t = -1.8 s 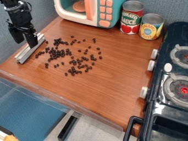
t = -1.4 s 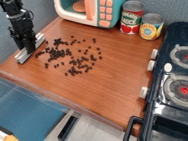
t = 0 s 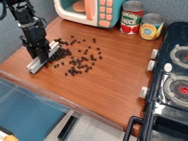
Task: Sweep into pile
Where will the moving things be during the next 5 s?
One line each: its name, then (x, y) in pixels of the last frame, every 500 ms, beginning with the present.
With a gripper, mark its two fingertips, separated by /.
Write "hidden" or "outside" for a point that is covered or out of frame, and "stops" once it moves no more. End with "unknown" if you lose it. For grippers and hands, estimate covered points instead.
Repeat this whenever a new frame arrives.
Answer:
silver metal bar: (43, 57) (53, 63) (67, 69) (85, 78) (76, 64) (60, 43) (48, 30) (49, 32) (52, 35) (59, 41) (67, 48)
black beans: (71, 56) (75, 58) (81, 62) (91, 69) (94, 70) (94, 70) (94, 70) (94, 70) (94, 70) (94, 71) (95, 72)
black robot gripper: (44, 62)/(36, 57) (55, 69)/(46, 65) (69, 75)/(60, 71) (87, 84)/(78, 79) (78, 69)/(68, 65) (61, 47)/(52, 43) (48, 34)/(40, 29) (49, 36)/(42, 31) (51, 39)/(45, 34) (59, 46)/(53, 41) (66, 52)/(60, 47)

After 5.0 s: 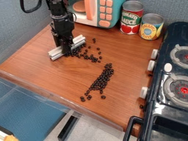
silver metal bar: (67, 48) (76, 58) (81, 65) (82, 64) (77, 54) (64, 33) (60, 34) (61, 35) (62, 35) (74, 36) (83, 41)
black beans: (95, 72) (97, 73) (98, 74) stops
black robot gripper: (66, 52)/(60, 47) (74, 63)/(68, 57) (79, 70)/(73, 64) (80, 70)/(74, 63) (75, 58)/(69, 52) (63, 37)/(57, 32) (59, 38)/(53, 32) (60, 38)/(54, 33) (60, 39)/(55, 34) (72, 41)/(67, 35) (80, 46)/(76, 40)

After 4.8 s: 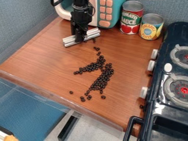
silver metal bar: (81, 37) (85, 47) (89, 57) (88, 65) (88, 70) (87, 70) (82, 55) (83, 43) (91, 45) (101, 51) (108, 64)
black beans: (98, 74) (98, 75) (98, 75) (99, 78) (99, 80) stops
black robot gripper: (79, 42)/(75, 36) (82, 52)/(78, 46) (85, 62)/(82, 56) (84, 71)/(80, 64) (84, 76)/(80, 68) (84, 76)/(80, 68) (80, 59)/(74, 53) (81, 47)/(75, 42) (88, 49)/(84, 43) (96, 56)/(95, 49) (102, 69)/(101, 61)

